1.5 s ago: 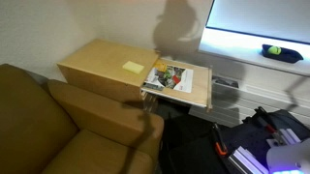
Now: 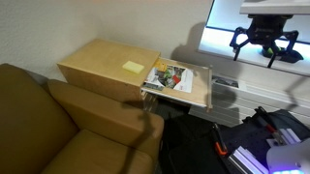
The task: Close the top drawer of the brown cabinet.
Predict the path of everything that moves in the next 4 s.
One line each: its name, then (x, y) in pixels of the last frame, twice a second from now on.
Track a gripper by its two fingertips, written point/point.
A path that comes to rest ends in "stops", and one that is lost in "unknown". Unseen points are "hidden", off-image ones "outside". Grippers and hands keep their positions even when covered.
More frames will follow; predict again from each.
light wooden drawer: (178, 84) (178, 84) (178, 84) (178, 84) (178, 84) (178, 84) (177, 83) (165, 80) (147, 75)
black robot gripper: (235, 60)/(269, 68) (247, 70)/(271, 80) (249, 77)/(265, 88) (238, 80)/(248, 91) (226, 82)/(231, 93) (223, 86)/(226, 96) (217, 87)/(220, 98) (198, 78)/(200, 87) (178, 67)/(182, 77)

